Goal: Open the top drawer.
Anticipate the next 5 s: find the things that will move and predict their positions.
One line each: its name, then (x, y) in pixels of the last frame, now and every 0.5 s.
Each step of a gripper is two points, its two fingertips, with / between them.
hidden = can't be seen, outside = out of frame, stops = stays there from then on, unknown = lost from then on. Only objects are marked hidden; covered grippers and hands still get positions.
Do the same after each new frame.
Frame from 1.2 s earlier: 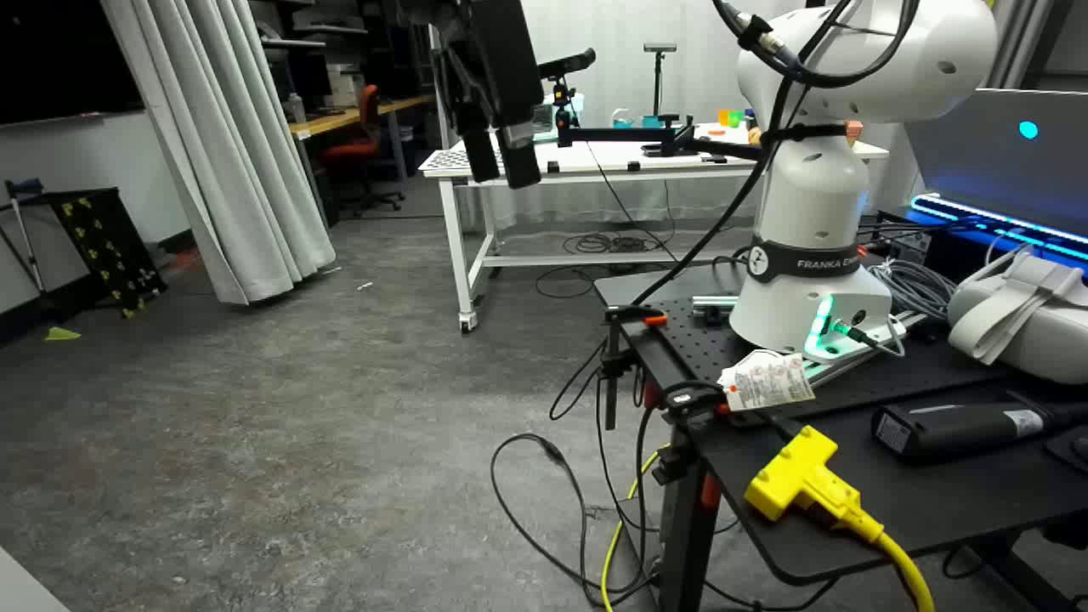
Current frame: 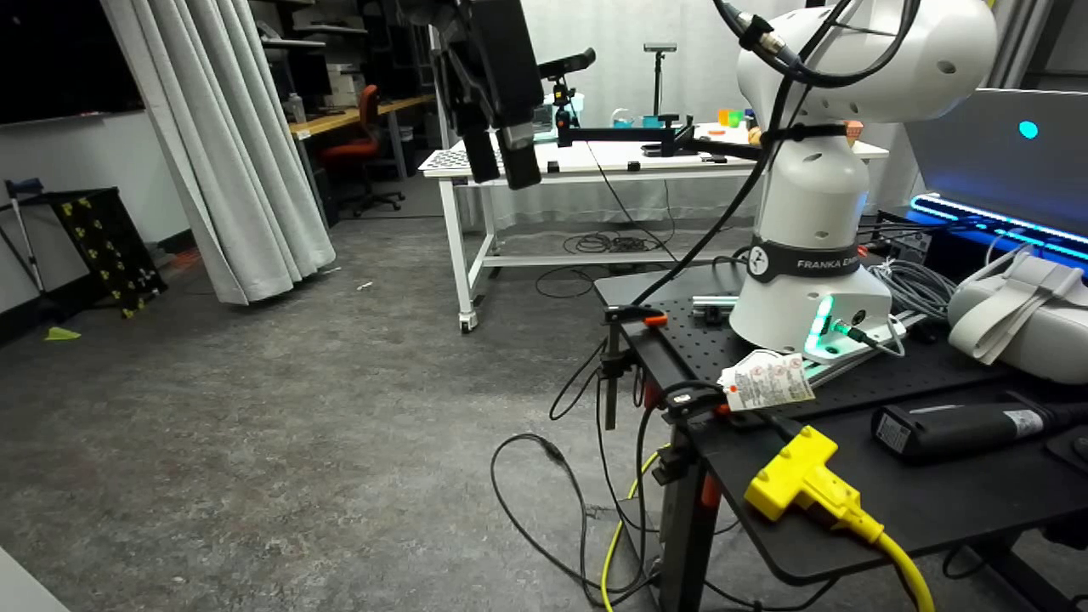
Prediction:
gripper: (487, 178)/(522, 185) (487, 178)/(522, 185) (457, 194)/(488, 211) (368, 256)/(387, 291) (289, 317)/(295, 366) (288, 324)/(294, 374) (260, 392)/(249, 450) (231, 467)/(213, 536) (212, 559)/outside (207, 554)/outside (230, 571)/outside

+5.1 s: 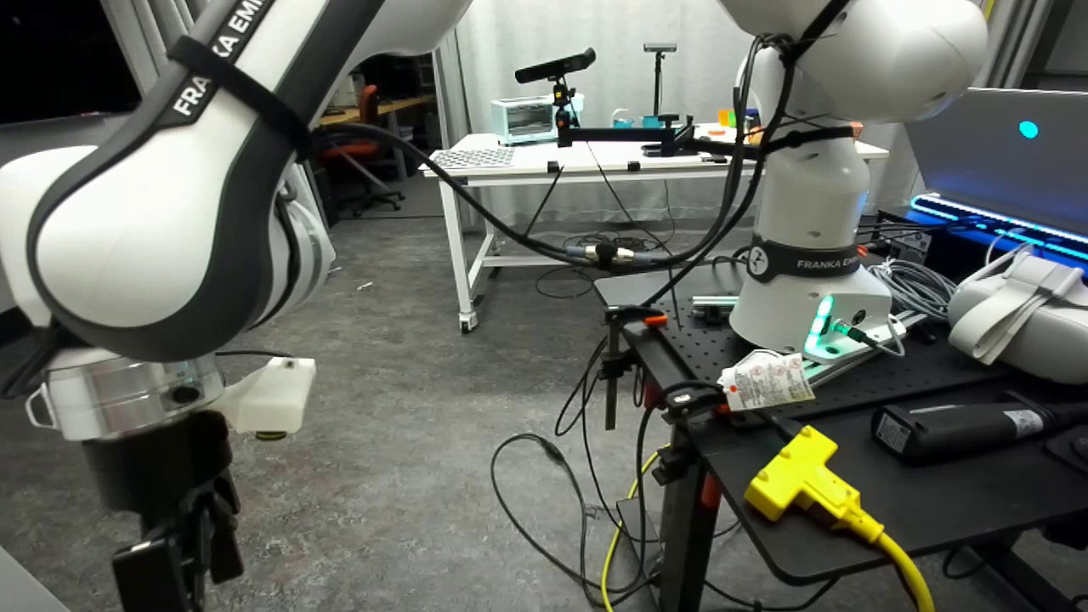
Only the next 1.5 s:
gripper: (230, 577)/outside outside outside outside

